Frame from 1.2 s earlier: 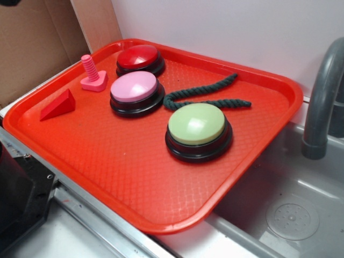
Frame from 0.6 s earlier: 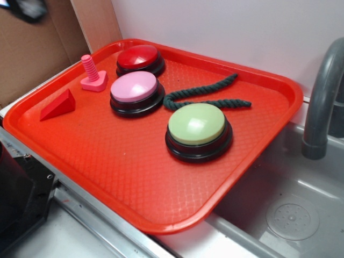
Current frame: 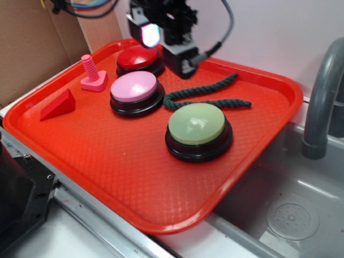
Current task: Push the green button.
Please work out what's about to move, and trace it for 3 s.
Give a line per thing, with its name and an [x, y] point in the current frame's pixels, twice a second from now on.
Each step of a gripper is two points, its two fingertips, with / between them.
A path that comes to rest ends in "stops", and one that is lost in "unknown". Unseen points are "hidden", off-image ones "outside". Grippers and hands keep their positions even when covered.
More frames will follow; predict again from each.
robot's right gripper: [152, 50]/[182, 71] [161, 96]/[188, 116] [162, 94]/[189, 114] [198, 104]/[226, 123] [164, 86]/[189, 109] [149, 59]/[175, 83] [140, 57]/[167, 81]

